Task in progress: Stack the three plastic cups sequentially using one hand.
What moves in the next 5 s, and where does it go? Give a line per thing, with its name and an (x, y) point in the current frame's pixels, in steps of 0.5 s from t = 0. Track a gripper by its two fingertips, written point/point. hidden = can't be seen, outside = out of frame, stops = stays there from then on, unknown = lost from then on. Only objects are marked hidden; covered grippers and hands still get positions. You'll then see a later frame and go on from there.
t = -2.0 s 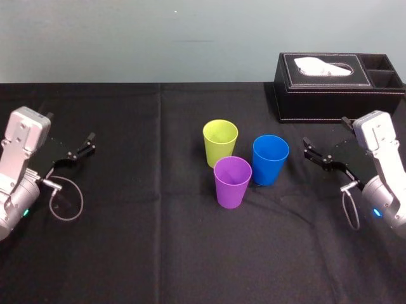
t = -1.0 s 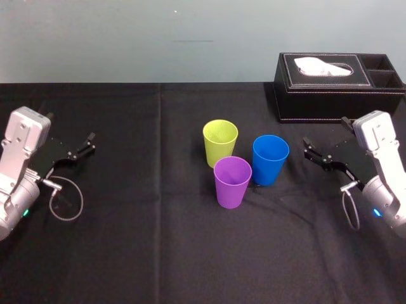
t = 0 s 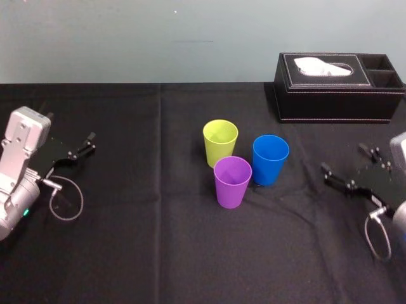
robot's right gripper: (322, 167)/(356, 150) (307, 213)/(337, 192) (264, 225)/(293, 201) (235, 220)/(263, 197) (228, 204)/(259, 184) (218, 195)/(250, 175) (212, 191)/(244, 172) (215, 186)/(248, 168) (212, 186)/(245, 169) (209, 187)/(242, 169) (212, 184)/(238, 170)

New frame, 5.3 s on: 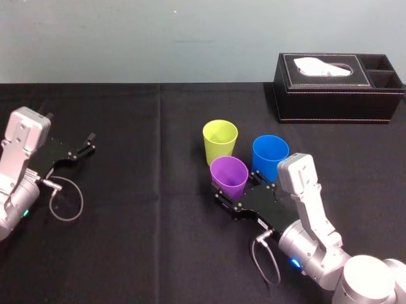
purple plastic cup: (229, 181) (241, 167) (237, 135) (226, 119) (218, 112) (220, 115) (222, 119) (222, 123) (221, 131) (220, 139) (219, 139)
robot's right gripper: (213, 184)/(237, 171) (226, 171)/(250, 159) (221, 134)/(246, 120) (202, 113)/(227, 102) (203, 111)/(229, 101) (207, 111)/(232, 102) (206, 118)/(231, 108) (207, 123)/(232, 113) (206, 126)/(232, 115) (203, 126)/(236, 112) (221, 120)/(256, 105)

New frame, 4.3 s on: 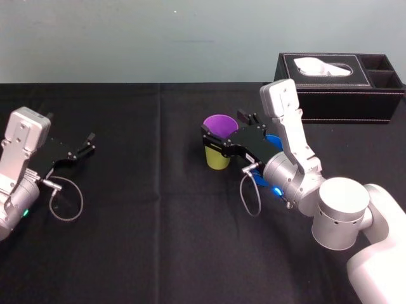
robot's right gripper: (203, 127)/(236, 114) (209, 119)/(244, 105) (251, 135)/(285, 119) (276, 186)/(308, 167) (268, 184)/(300, 168) (257, 176)/(289, 162) (252, 167)/(286, 154) (249, 163)/(283, 152) (249, 164)/(283, 152) (253, 162)/(278, 153) (256, 158)/(279, 149)

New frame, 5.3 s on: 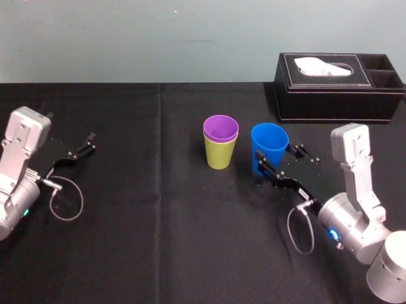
blue plastic cup: (268, 149) (256, 126) (241, 109) (228, 103) (225, 105) (224, 113) (223, 121) (222, 123) (220, 128) (219, 132) (218, 135)
robot's right gripper: (257, 151)/(281, 143) (251, 128)/(275, 119) (228, 108)/(253, 99) (216, 103)/(241, 95) (213, 106)/(238, 97) (213, 114)/(237, 105) (213, 123)/(236, 114) (211, 126)/(235, 116) (207, 128)/(241, 114) (220, 120)/(254, 107) (254, 113)/(290, 104)

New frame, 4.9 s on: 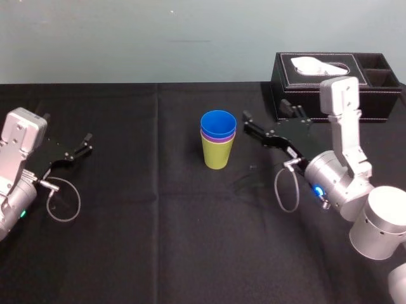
robot's right gripper: (248, 114)/(283, 104) (275, 122)/(312, 114) (270, 140)/(305, 132) stops

